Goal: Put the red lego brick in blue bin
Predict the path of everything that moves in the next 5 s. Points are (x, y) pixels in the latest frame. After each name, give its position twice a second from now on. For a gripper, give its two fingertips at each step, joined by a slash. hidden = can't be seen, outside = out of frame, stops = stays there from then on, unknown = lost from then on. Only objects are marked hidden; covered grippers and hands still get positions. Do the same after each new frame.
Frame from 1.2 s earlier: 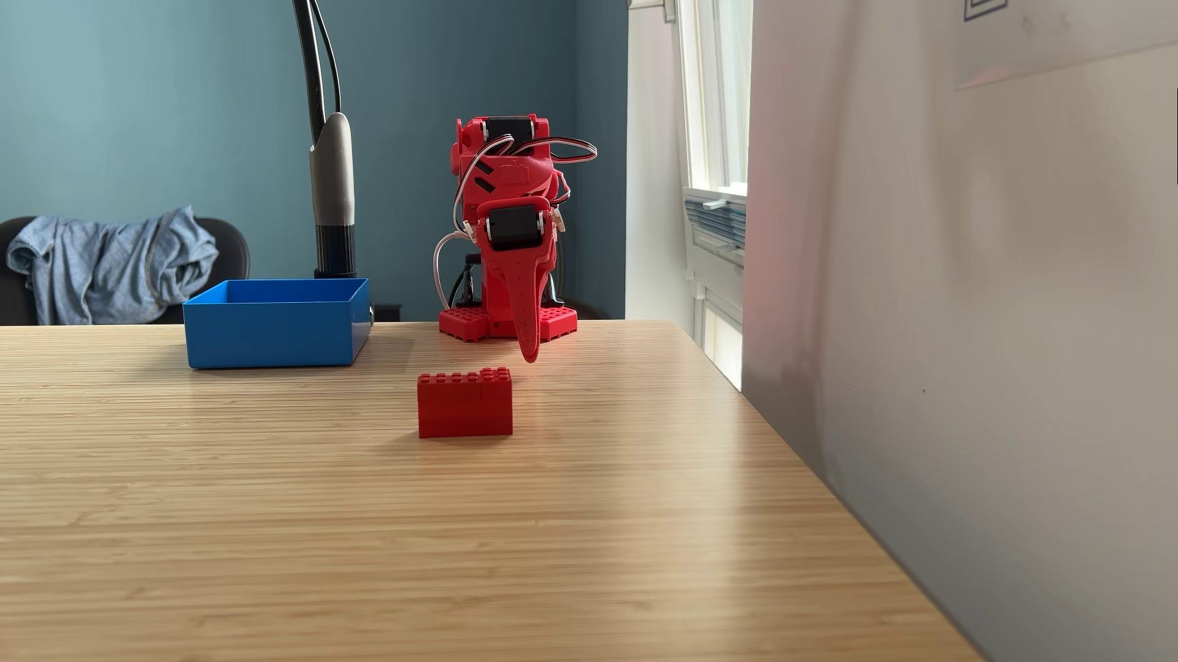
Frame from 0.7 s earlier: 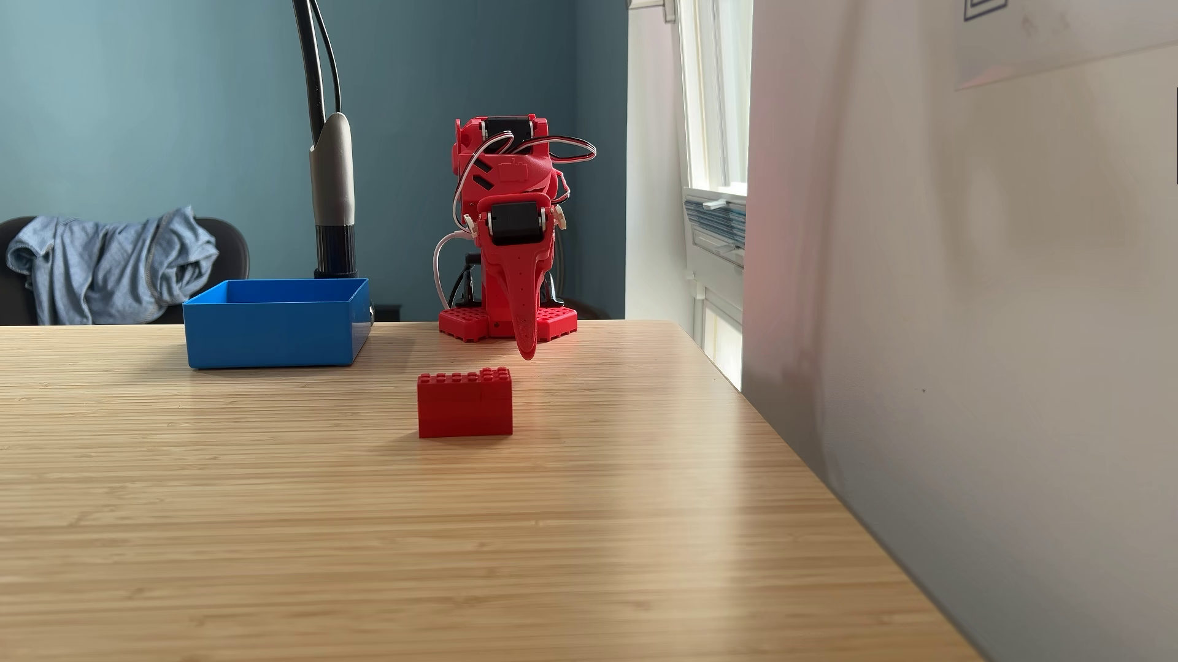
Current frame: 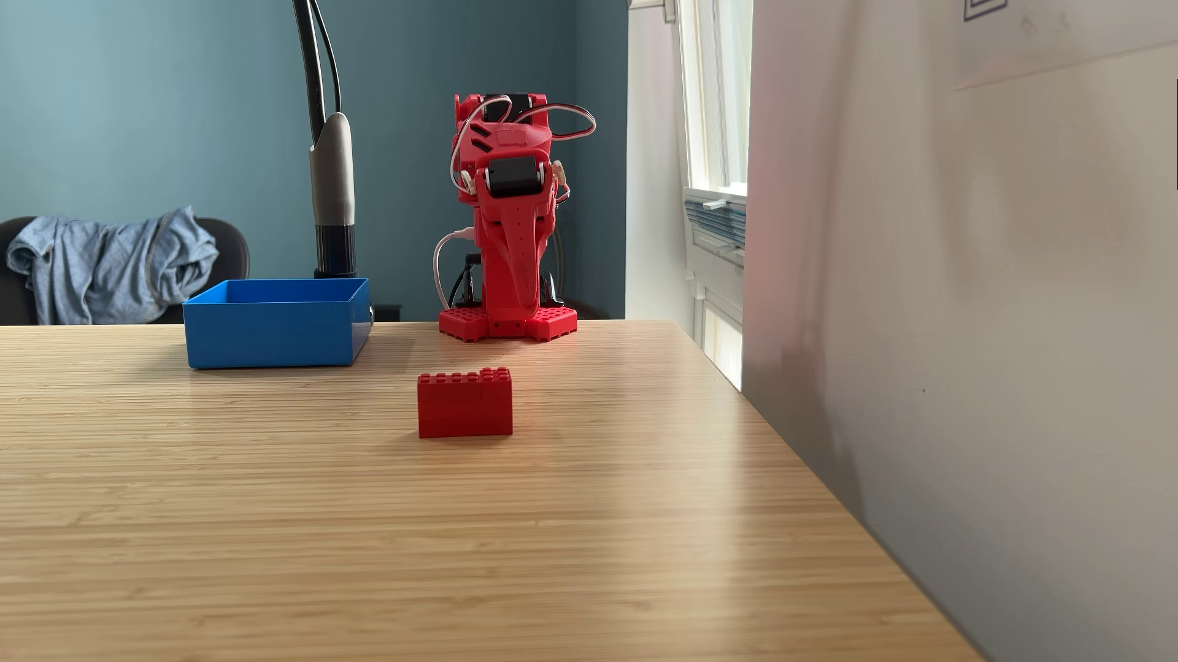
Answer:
red lego brick: (464, 403) (464, 403) (464, 403) (464, 403) (464, 403) (464, 403) (458, 387) (432, 364) (327, 310) (222, 255) (218, 228)
gripper: (532, 328)/(532, 328) (495, 295)/(485, 282) (466, 312)/(445, 298) (462, 344)/(440, 345) (483, 390)/(469, 402) (486, 427)/(475, 444) (485, 436)/(481, 441) (455, 398)/(449, 404) (325, 328)/(313, 335) (224, 281)/(210, 285) (215, 259)/(201, 261)

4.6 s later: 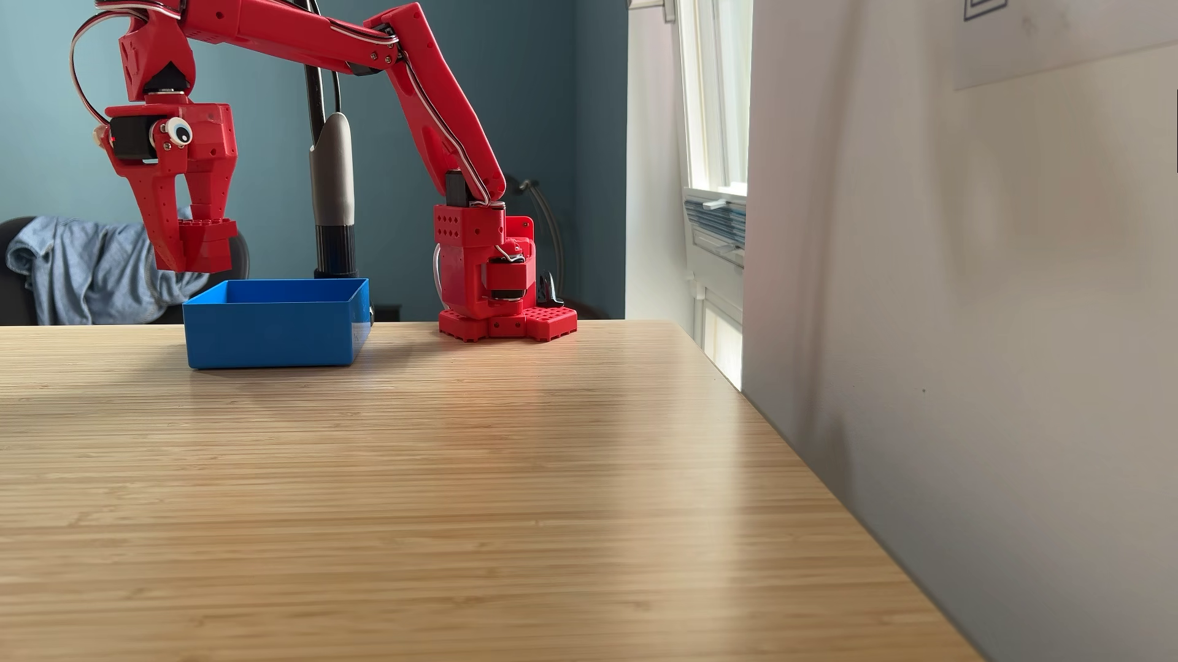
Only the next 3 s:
red lego brick: (201, 245) (223, 224) (262, 261) hidden hidden hidden hidden
gripper: (213, 276)/(198, 279) (232, 253)/(218, 255) (284, 264)/(273, 267) (304, 339)/(294, 343) (322, 334)/(285, 353) (305, 259)/(288, 267) (363, 259)/(363, 259)

